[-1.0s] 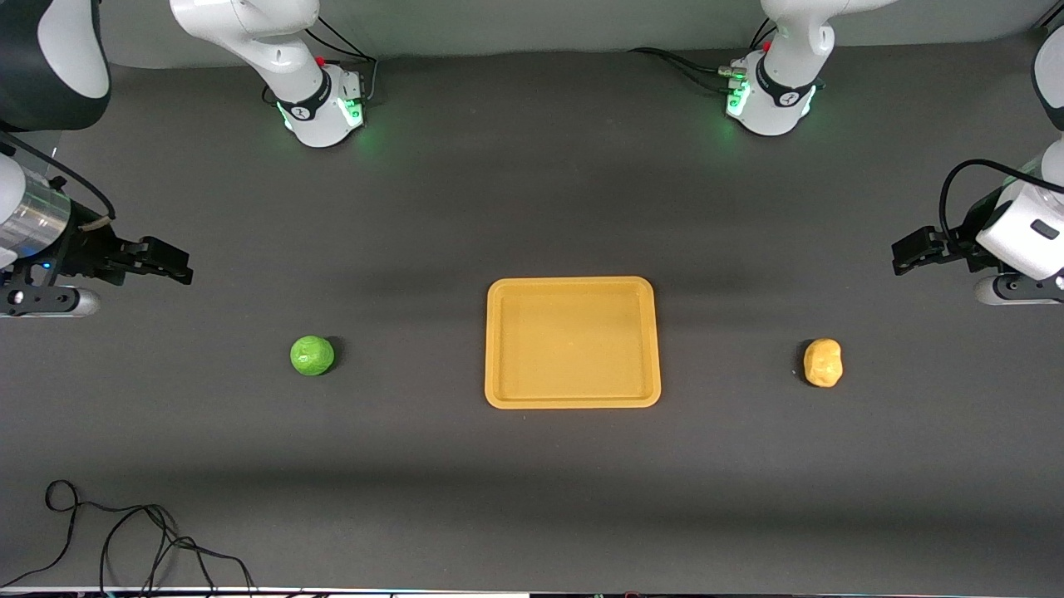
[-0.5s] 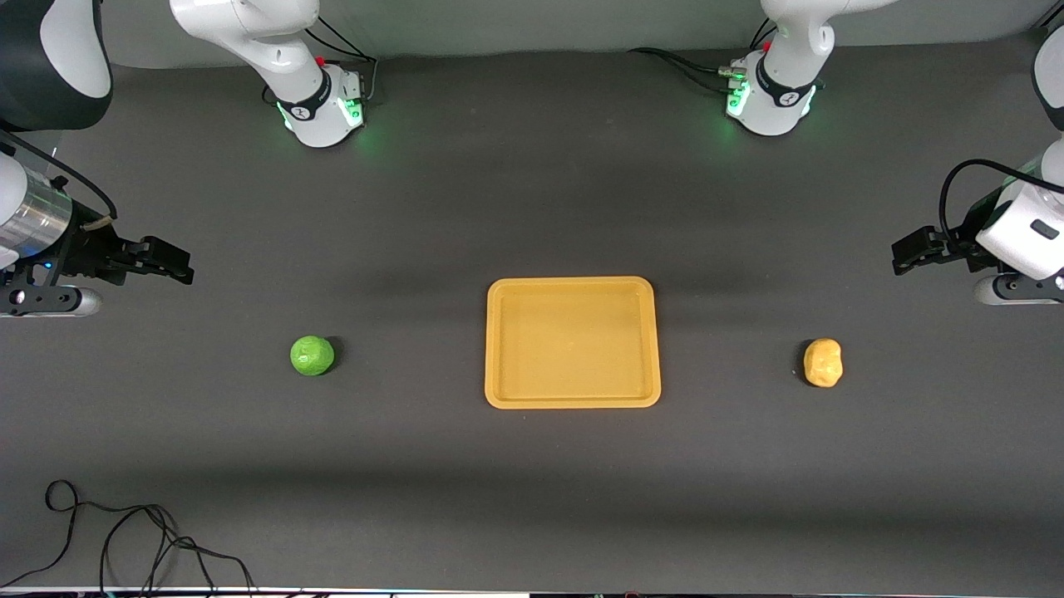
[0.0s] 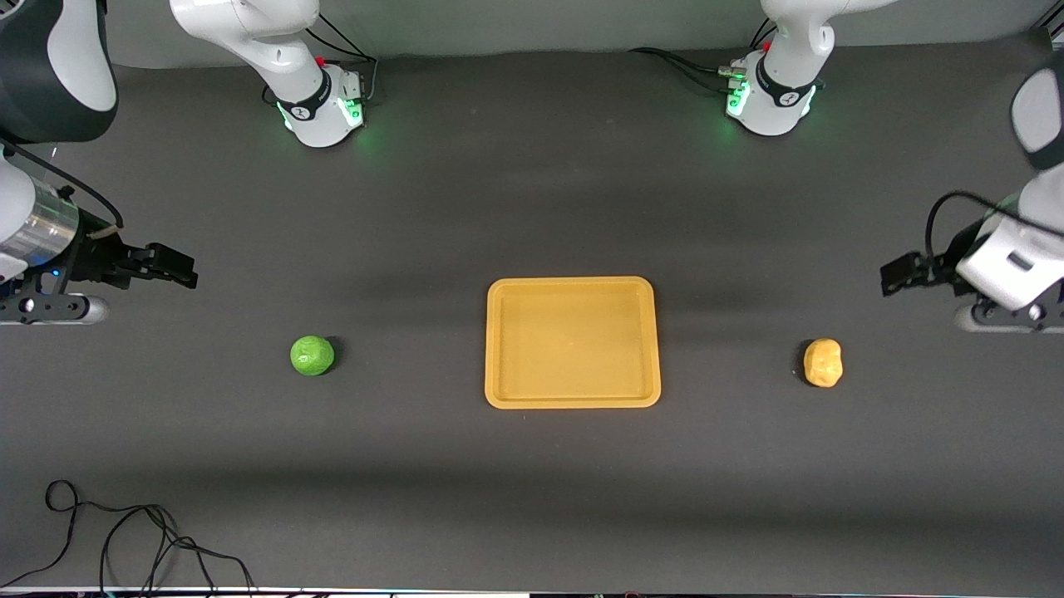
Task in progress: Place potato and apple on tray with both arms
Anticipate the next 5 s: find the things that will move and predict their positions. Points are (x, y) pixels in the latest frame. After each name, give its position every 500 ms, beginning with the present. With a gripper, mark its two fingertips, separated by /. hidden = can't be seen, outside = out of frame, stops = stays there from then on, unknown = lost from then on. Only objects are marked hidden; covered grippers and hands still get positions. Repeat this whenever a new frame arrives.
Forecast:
green apple: (311, 355) (311, 355) (311, 355) (311, 355) (311, 355) (312, 358) (313, 365) (341, 363) (445, 359) (524, 345) (549, 339)
yellow potato: (823, 362) (823, 362) (823, 362) (819, 357) (810, 342) (752, 321) hidden hidden hidden (630, 331) (630, 331)
robot's left gripper: (886, 292)/(952, 292) (844, 343)/(900, 347) (801, 363)/(847, 368) (802, 363)/(835, 367) (805, 355)/(837, 356) (685, 313)/(719, 309) (626, 327)/(655, 322) (617, 329)/(645, 324) (612, 334)/(655, 327) (703, 331)/(756, 326) (841, 289)/(905, 289)
robot's right gripper: (132, 283)/(193, 283) (160, 313)/(218, 312) (180, 319)/(235, 318) (246, 335)/(295, 332) (284, 344)/(326, 341) (294, 346)/(324, 346) (295, 356)/(323, 357) (317, 351)/(349, 355) (424, 347)/(454, 354) (521, 326)/(549, 334) (533, 325)/(560, 332)

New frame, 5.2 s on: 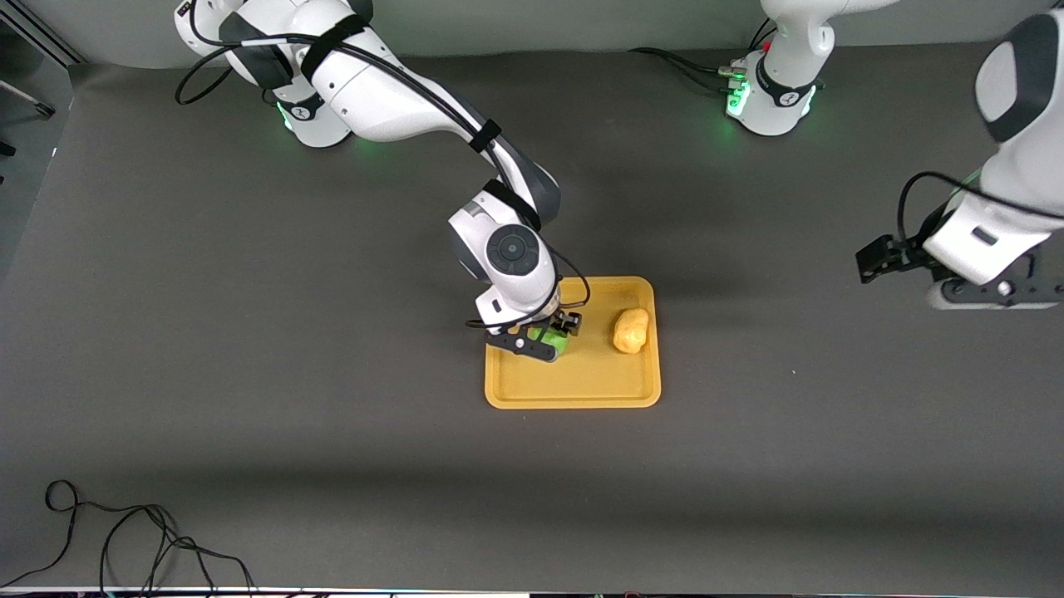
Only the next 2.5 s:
robot's left gripper: (865, 277)/(931, 276) (874, 264)/(942, 261) (882, 258)/(951, 256) (895, 253)/(964, 251) (897, 247)/(966, 245) (901, 244)/(971, 241)
robot's right gripper: (531, 324)/(563, 332) (512, 326)/(557, 339) (332, 350)/(384, 363) (165, 326)/(221, 331) (112, 297)/(174, 301) (109, 295)/(171, 299)

